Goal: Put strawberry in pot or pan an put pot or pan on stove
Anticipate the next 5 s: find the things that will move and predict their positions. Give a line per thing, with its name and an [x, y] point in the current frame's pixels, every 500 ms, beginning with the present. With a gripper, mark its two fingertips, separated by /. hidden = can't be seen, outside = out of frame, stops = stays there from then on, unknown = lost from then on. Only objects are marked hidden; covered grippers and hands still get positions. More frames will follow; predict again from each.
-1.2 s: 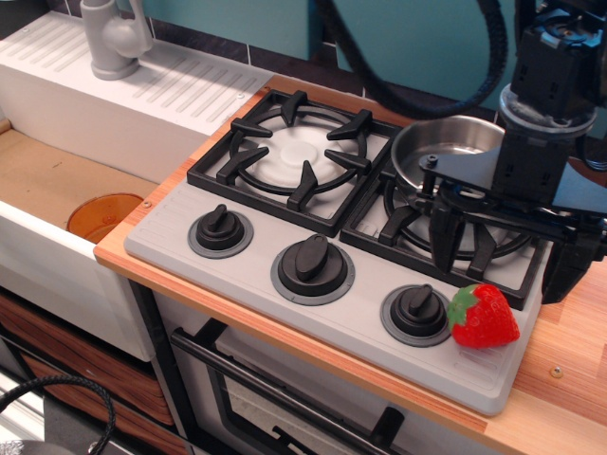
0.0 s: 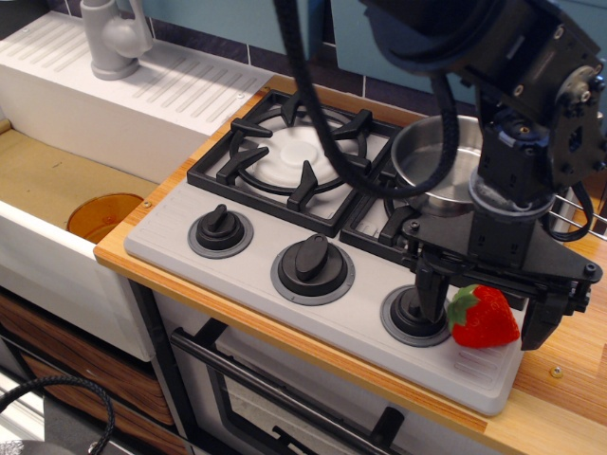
red toy strawberry: [483, 317] [493, 321] [497, 323] [494, 324] [498, 269] [497, 186] [488, 139] [479, 139] [473, 152] [471, 168] [467, 161]
black robot gripper: [431, 320]/[529, 349] [443, 337]/[537, 365] [450, 348]/[539, 376] [447, 349]/[533, 376] [445, 294]/[540, 319] [446, 210]/[536, 231] [442, 162]/[523, 180] [438, 147]/[515, 165] [437, 143]/[519, 163] [444, 156]/[531, 180] [405, 115]/[485, 138]

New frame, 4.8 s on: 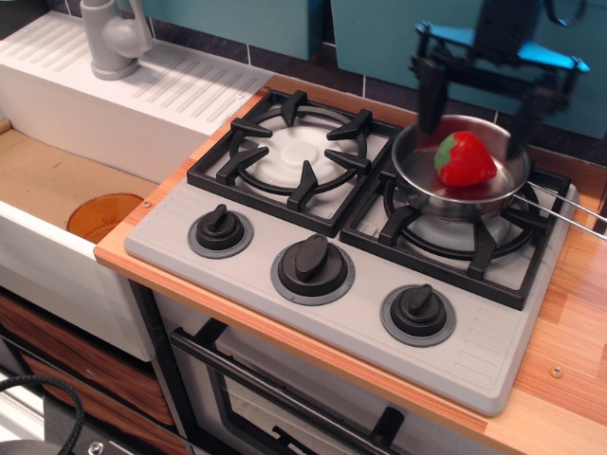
red toy strawberry: [465, 159] [470, 163] [470, 164] [475, 165] [490, 178] [501, 209] [521, 203] [445, 136] [376, 120] [313, 115] [305, 128]
steel pot with wire handle: [460, 169] [460, 169] [460, 169] [465, 171] [480, 184] [489, 212] [506, 204] [429, 138] [358, 122] [295, 116] [285, 131]
black robot gripper: [427, 134]/[511, 159] [377, 106]/[452, 128] [349, 160]/[420, 178] [365, 188]/[429, 197] [394, 198]/[424, 195] [404, 208]/[429, 208] [417, 192]/[443, 191] [353, 130]/[373, 130] [293, 115]/[310, 119] [238, 114]/[255, 120] [233, 127]/[261, 138]

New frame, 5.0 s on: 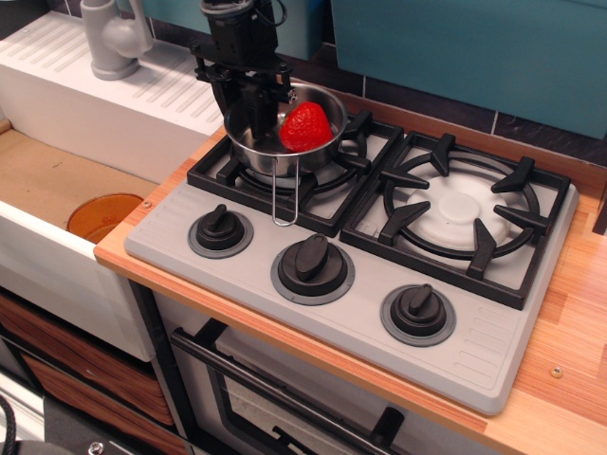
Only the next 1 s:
red toy strawberry: [305, 128] [305, 141] [306, 145]
black robot gripper: [233, 127]/[261, 138] [221, 130]/[270, 144] [226, 101]/[285, 115]

